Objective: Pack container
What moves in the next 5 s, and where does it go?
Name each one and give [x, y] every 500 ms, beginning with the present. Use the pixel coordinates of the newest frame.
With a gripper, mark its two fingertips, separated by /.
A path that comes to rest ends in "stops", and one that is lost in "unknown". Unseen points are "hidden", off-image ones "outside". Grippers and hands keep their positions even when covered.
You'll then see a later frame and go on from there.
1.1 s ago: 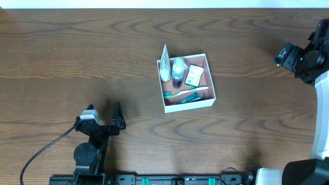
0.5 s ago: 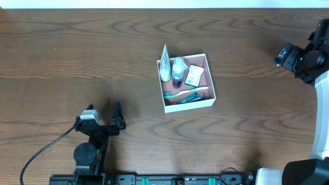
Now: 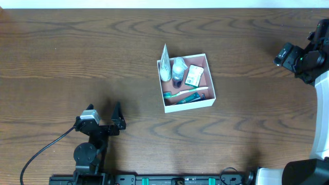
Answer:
robot's right gripper: [279, 58]/[306, 72] [265, 72]/[296, 84] [258, 86]/[287, 91] [243, 100]/[273, 96] [239, 101]/[269, 97] [235, 104]/[264, 100] [237, 104]/[266, 101] [241, 103]/[270, 102] [247, 101]/[277, 104] stops

